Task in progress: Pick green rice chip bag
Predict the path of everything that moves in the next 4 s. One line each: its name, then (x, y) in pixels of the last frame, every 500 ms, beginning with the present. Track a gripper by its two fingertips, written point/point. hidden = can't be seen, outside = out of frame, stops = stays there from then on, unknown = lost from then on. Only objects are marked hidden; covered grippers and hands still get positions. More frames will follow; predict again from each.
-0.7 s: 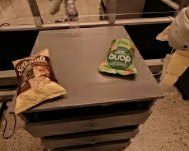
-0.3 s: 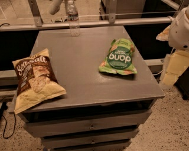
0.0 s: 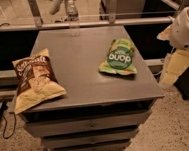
green rice chip bag: (119, 58) (119, 58) (119, 58) (119, 58) (119, 58) (117, 54) (119, 50) (123, 42) (125, 28)
robot gripper with yellow fingers: (164, 87)/(161, 83) (151, 77)/(149, 73) (136, 69)/(136, 65) (125, 64)/(126, 60) (120, 63)/(125, 60) (119, 59)/(123, 59) (122, 50)/(124, 51) (126, 39)/(128, 39) (129, 24)/(131, 25)

